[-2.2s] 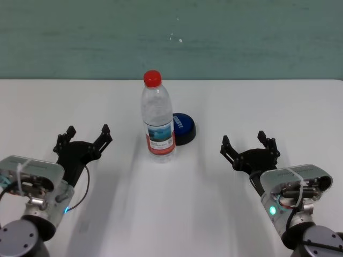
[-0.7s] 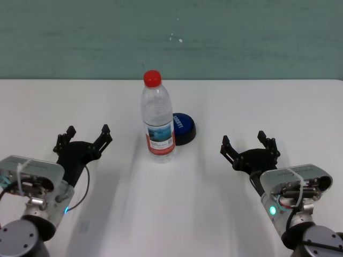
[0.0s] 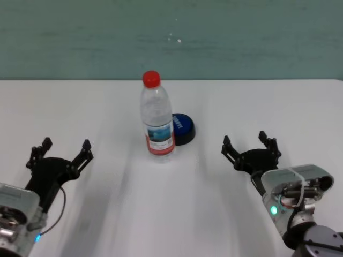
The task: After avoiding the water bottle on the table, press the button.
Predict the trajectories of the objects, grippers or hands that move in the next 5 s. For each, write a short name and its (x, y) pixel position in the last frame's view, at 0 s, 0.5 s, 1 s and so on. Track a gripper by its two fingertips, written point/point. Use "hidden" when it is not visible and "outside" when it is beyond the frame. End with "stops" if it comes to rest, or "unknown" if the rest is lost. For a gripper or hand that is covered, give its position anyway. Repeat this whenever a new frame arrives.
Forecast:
robot's left gripper: (39, 130)/(78, 139) (52, 134)/(90, 148) (86, 128)/(120, 145) (107, 125)/(138, 143) (108, 126)/(140, 144) (105, 127)/(136, 145) (87, 130)/(119, 149) (63, 129)/(95, 149) (39, 113)/(71, 132) (43, 92)/(75, 110) (68, 80)/(97, 99)

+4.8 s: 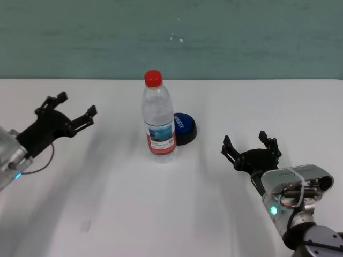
robot's left gripper: (57, 83)/(87, 102) (84, 78)/(111, 97) (104, 79)/(130, 99) (107, 80)/(133, 100) (101, 82)/(126, 102) (89, 90)/(115, 111) (90, 109)/(116, 132) (90, 122)/(119, 144) (86, 126)/(119, 143) (97, 132)/(131, 146) (107, 143)/(140, 160)

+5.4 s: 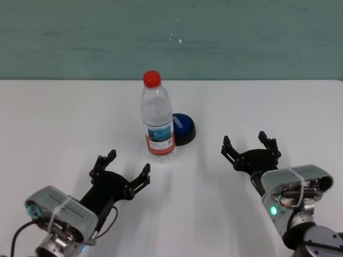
robot's left gripper: (106, 143)/(138, 161) (101, 137)/(134, 156) (99, 135)/(131, 153) stops
robot's right gripper: (225, 134)/(258, 130) (225, 134)/(258, 130) (225, 134)/(258, 130) (225, 134)/(258, 130) (225, 131)/(258, 128) (223, 122)/(255, 118) (209, 130)/(243, 119) (198, 152)/(230, 134) (201, 168)/(231, 147) (206, 179)/(234, 157) (208, 180)/(237, 158)

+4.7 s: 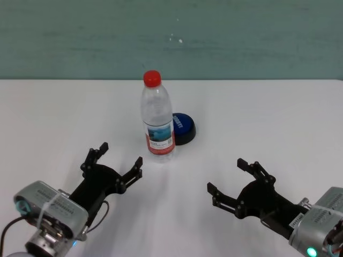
robot's right gripper: (206, 181)/(235, 159) (211, 178)/(239, 155) (223, 172)/(251, 149) (240, 164)/(268, 144) (255, 155)/(282, 140) (254, 158)/(282, 142) (251, 160)/(280, 144) (243, 151)/(271, 133) (229, 134)/(255, 115) (224, 121)/(251, 102) (221, 113)/(247, 96)

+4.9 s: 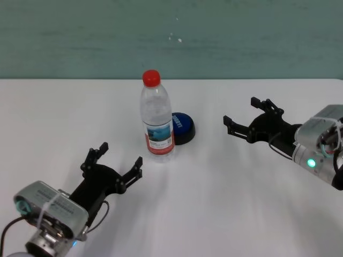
robot's right gripper: (222, 115)/(248, 97) (212, 108)/(238, 92) (201, 103)/(225, 87) (192, 101)/(216, 84) (187, 101)/(210, 85) (183, 102)/(205, 86) (178, 107)/(200, 91) (177, 116)/(199, 100) (178, 117)/(199, 101) (179, 105)/(201, 88) (184, 98)/(207, 81)

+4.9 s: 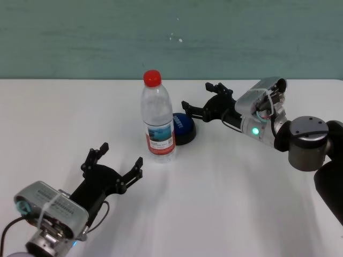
robot's right gripper: (182, 99)/(205, 82) (195, 95)/(219, 78) (215, 96)/(241, 78) (234, 105)/(262, 87) (244, 121)/(273, 105) (237, 139)/(265, 123) (229, 149)/(255, 132) (227, 154)/(253, 138) (228, 154)/(254, 139) (230, 150)/(257, 135) (230, 148)/(258, 133)

